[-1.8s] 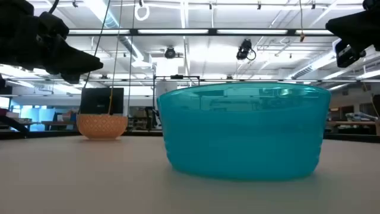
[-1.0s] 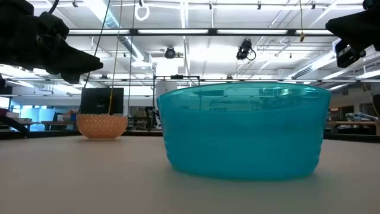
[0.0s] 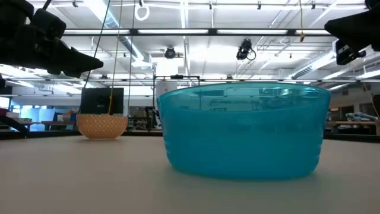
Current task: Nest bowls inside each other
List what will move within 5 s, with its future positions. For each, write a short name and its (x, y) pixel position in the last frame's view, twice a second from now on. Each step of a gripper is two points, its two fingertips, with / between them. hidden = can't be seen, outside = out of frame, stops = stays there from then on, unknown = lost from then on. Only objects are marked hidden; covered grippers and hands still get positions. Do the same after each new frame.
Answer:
robot's left gripper: (102, 65)/(98, 63) (103, 60)/(100, 59) (104, 47)/(101, 42) (96, 52)/(90, 42) (31, 72)/(14, 62) outside (94, 68)/(88, 61) (176, 87)/(182, 85) (181, 120)/(187, 120) (181, 126)/(187, 126) (183, 115)/(186, 115)
robot's right gripper: (329, 25)/(327, 27) (308, 28)/(308, 29) (290, 54)/(290, 55) (271, 56)/(272, 58) (264, 71)/(269, 74) (262, 69)/(267, 73) (258, 70)/(263, 76) (257, 83)/(263, 88) (258, 88)/(264, 92) (258, 88)/(263, 92) (253, 82)/(258, 87)

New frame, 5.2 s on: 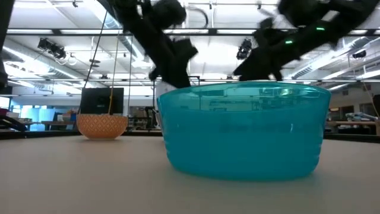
beige bowl: hidden hidden hidden (176, 89) (172, 78) (140, 61) (67, 25) hidden hidden hidden hidden
robot's left gripper: (187, 90)/(190, 90) (161, 62)/(164, 62) (145, 71)/(148, 70) (149, 66)/(155, 66) (156, 64)/(163, 62) (157, 76)/(158, 76) (91, 65)/(91, 65) outside outside outside outside
robot's right gripper: (230, 78)/(236, 83) (214, 120)/(221, 121) (199, 106)/(199, 106) (184, 70)/(185, 70) (181, 63)/(182, 63) (179, 53)/(180, 53) (189, 53)/(195, 52) (201, 51)/(208, 51) (198, 48)/(206, 51) (200, 53)/(208, 55) (201, 54)/(208, 56)

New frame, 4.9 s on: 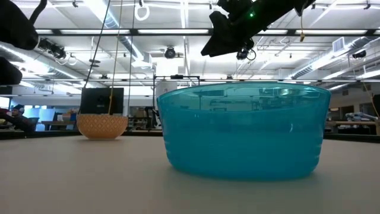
translucent teal bowl: (243, 131) (243, 131) (243, 131) (243, 131) (243, 131) (222, 105) (169, 42) (6, 2) hidden hidden (1, 71)
robot's left gripper: outside outside (56, 70)/(43, 62) (126, 46)/(124, 36) (115, 35)/(112, 22) (92, 31)/(85, 17) (69, 37)/(61, 24) (63, 26)/(57, 11) (59, 18)/(51, 1) (41, 23)/(32, 2) outside
robot's right gripper: (201, 54)/(208, 56) (204, 64)/(212, 66) (235, 73)/(237, 80) (279, 81)/(282, 96) (258, 115)/(267, 132) (259, 123)/(269, 133) (189, 88)/(190, 89) outside outside outside outside

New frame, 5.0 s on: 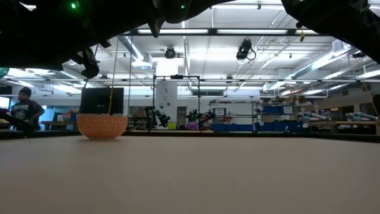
robot's left gripper: outside outside outside outside outside outside (14, 51)/outside (44, 54)/(34, 46) (66, 74)/(62, 72) (80, 75)/(80, 74) (80, 74)/(81, 74)
robot's right gripper: outside outside outside outside (26, 25)/(59, 39) (168, 15)/(182, 16) (257, 9)/(267, 15) (267, 38)/(277, 50) (148, 88)/(159, 97) (118, 99)/(128, 105) (117, 124)/(128, 127)

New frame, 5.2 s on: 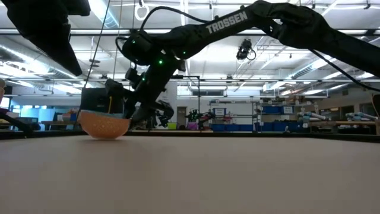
orange patterned bowl: (104, 125) (108, 105) (87, 88) (64, 71) (9, 68) hidden hidden hidden hidden hidden hidden
robot's left gripper: (80, 74)/(81, 74) (65, 76)/(65, 74) (59, 68)/(60, 63) (67, 71)/(67, 70) outside outside outside outside (44, 38)/(30, 21) (62, 39)/(52, 26) (67, 42)/(58, 29)
robot's right gripper: (120, 125)/(127, 127) (125, 103)/(126, 104) (94, 68)/(96, 68) (90, 47)/(94, 47) (143, 32)/(157, 32) (150, 26)/(165, 25) (163, 32)/(177, 30) (231, 57)/(236, 52) outside/(377, 83) outside outside

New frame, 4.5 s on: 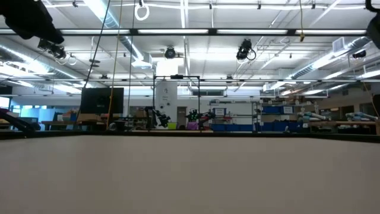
small red bowl: hidden hidden (214, 71) (130, 33) (116, 30) hidden hidden hidden hidden hidden hidden
robot's left gripper: (62, 39)/(51, 25) (67, 42)/(58, 29) (87, 35)/(84, 22) (110, 38)/(111, 31) (109, 38)/(109, 37) outside outside outside (20, 34)/(5, 20) (96, 65)/(92, 62) (114, 34)/(111, 26)
robot's right gripper: outside outside (239, 47)/(239, 47) (154, 12)/(154, 12) (144, 1)/(146, 3) outside/(165, 6) (158, 3)/(167, 12) (160, 4)/(168, 13) (175, 1)/(183, 8) (181, 36)/(183, 39) (229, 5)/(229, 5)

